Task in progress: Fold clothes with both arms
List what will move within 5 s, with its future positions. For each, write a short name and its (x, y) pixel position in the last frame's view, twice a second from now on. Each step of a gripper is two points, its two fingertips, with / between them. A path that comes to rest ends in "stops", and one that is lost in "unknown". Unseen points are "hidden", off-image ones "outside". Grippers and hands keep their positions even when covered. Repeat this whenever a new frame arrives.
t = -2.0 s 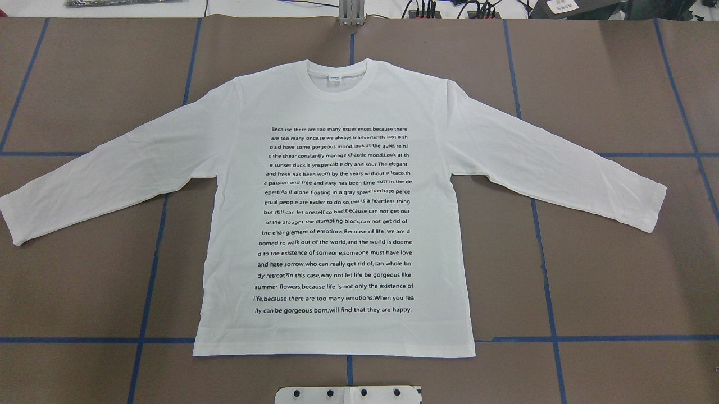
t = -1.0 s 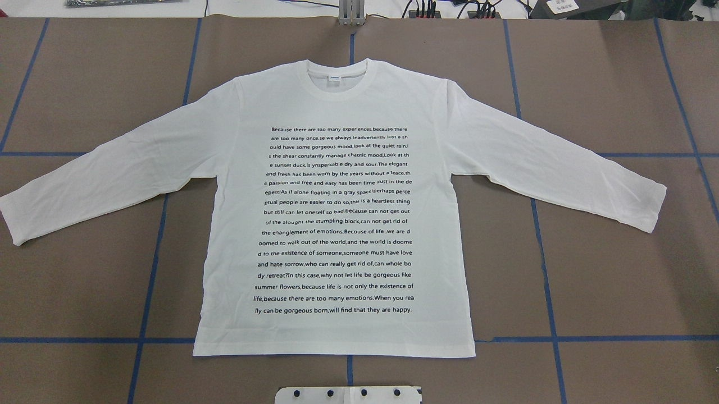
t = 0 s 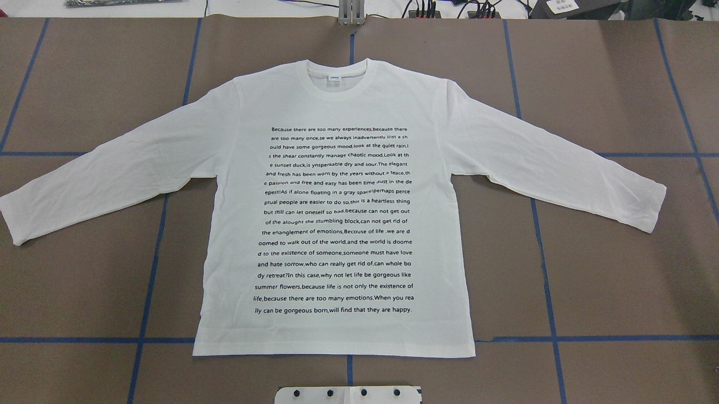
white long-sleeved printed shirt: (331, 202) (331, 202) (331, 202) (331, 202) (331, 202) (331, 202) (331, 202) (328, 202) (321, 201) (313, 200) (303, 202)
robot's right gripper: outside (675, 177)/(718, 181) (652, 196)/(690, 200) (636, 208)/(669, 213) (637, 215)/(667, 219) (640, 217)/(663, 220) (642, 215)/(644, 215) (627, 185)/(628, 186) (572, 114)/(572, 114) (478, 61)/(478, 61) (388, 41)/(388, 41)

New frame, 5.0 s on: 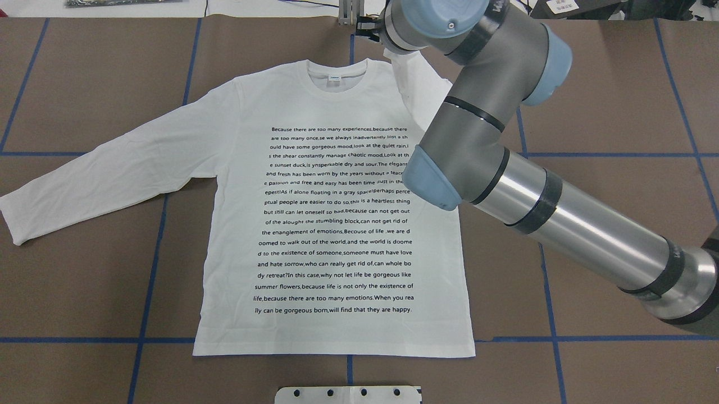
robot's left gripper: outside outside outside outside outside outside outside outside outside outside outside/(9, 180)
robot's right gripper: (385, 42)/(385, 42) (314, 72)/(314, 72) (277, 82)/(278, 82) (264, 115)/(265, 115) (256, 136)/(257, 136) (239, 142)/(254, 142) (238, 125)/(283, 129) (304, 111)/(345, 121) (347, 65)/(389, 76) (451, 44)/(499, 51) (563, 45)/(611, 42)

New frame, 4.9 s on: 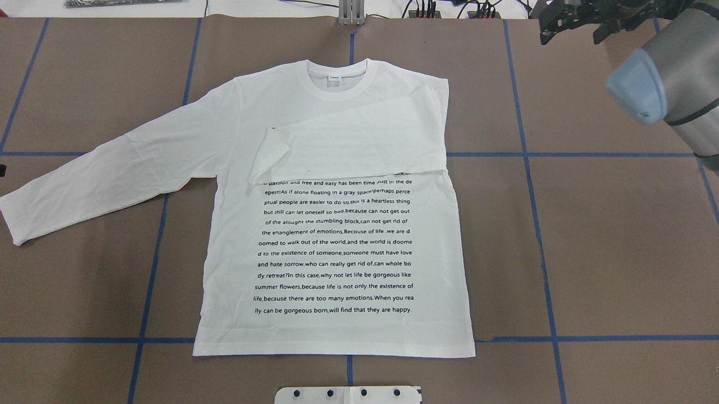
white long-sleeved printed shirt: (301, 208) (301, 208) (301, 208) (301, 208) (301, 208) (301, 208) (303, 208) (308, 207) (318, 207) (329, 210) (335, 212)
robot's left gripper: outside/(5, 169) outside/(26, 205) (4, 212)/(37, 226) (11, 223)/(37, 235) (11, 231)/(34, 241) (19, 233)/(29, 238) (28, 225)/(28, 225) (65, 196)/(66, 196) (145, 144)/(145, 144) (266, 88)/(266, 88) (349, 96)/(350, 96)
robot's right gripper: (540, 41)/(589, 40) (599, 59)/(646, 55) (607, 65)/(654, 61) stops

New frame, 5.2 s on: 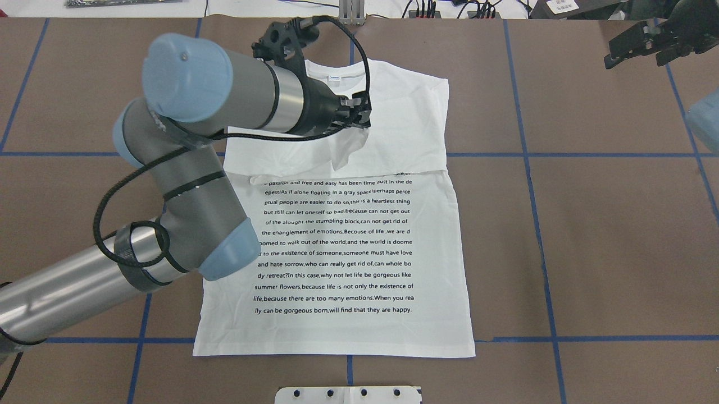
robot's left gripper: (367, 123)/(367, 122) (379, 179)/(390, 177) (346, 172)/(387, 170) (324, 156)/(363, 156) (316, 154)/(353, 155) (293, 136)/(331, 138) (297, 155)/(334, 158) (325, 172)/(363, 177) (371, 173)/(411, 175) (381, 165)/(422, 166) (342, 160)/(385, 165)
robot's right gripper: (608, 64)/(655, 61) (608, 64)/(656, 61) (591, 66)/(639, 66) (568, 70)/(616, 72) (565, 71)/(612, 73) (565, 72)/(612, 73) (565, 73)/(613, 75) (567, 73)/(614, 75) (567, 75)/(615, 76) (556, 79)/(603, 81) (517, 113)/(564, 117)

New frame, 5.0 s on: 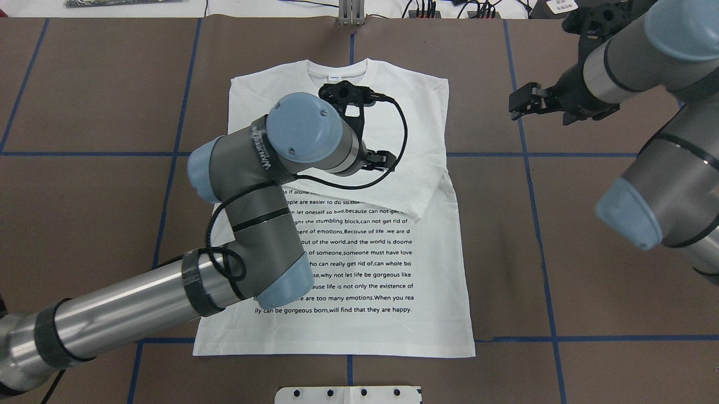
robot's left gripper: (339, 160)/(382, 166) (277, 177)/(322, 188) (226, 225)/(270, 233) (199, 292)/(243, 297) (179, 315)/(222, 320) (194, 335)/(215, 337) (198, 337)/(210, 338) (197, 337)/(208, 338) (200, 338)/(205, 338) (205, 337)/(205, 337) (213, 335)/(214, 335)
robot's right gripper: (514, 115)/(561, 119) (464, 188)/(511, 195) (463, 263)/(511, 270) (463, 278)/(510, 286) (463, 279)/(510, 286) (462, 279)/(510, 287) (462, 279)/(509, 287) (461, 279)/(509, 287) (461, 279)/(509, 287) (458, 285)/(506, 291) (452, 310)/(494, 317)

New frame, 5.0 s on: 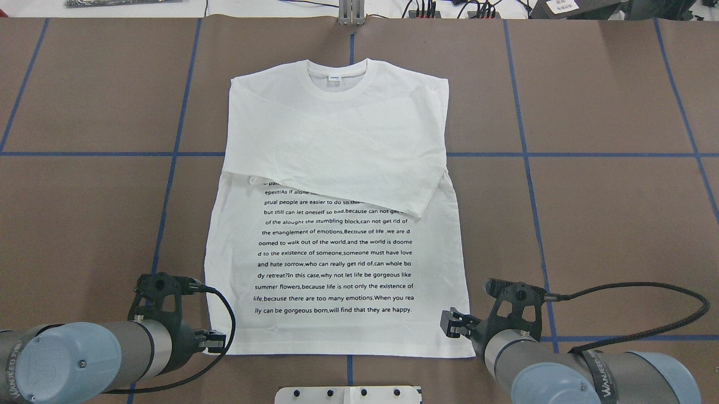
white long-sleeved printed shirt: (336, 214) (336, 214) (336, 214) (336, 214) (337, 215) (339, 216) (340, 227) (338, 234) (336, 240) (333, 203) (338, 196)
robot's left gripper: (213, 335)/(214, 335) (215, 335)/(216, 335) (214, 335)/(214, 335) (213, 335)/(214, 335) (213, 335)/(214, 335) (214, 335)/(215, 335) (206, 349)/(206, 349) (177, 353)/(178, 353) (177, 281)/(177, 281) (163, 203)/(164, 203) (191, 159)/(191, 160)
robot's right gripper: (452, 312)/(493, 318) (452, 332)/(481, 336) (453, 339)/(481, 343) (455, 346)/(475, 348) (459, 347)/(476, 349) (464, 347)/(466, 347) (483, 335)/(485, 336) (528, 343)/(530, 343) (495, 273)/(498, 273) (498, 180)/(500, 181) (478, 128)/(480, 129)

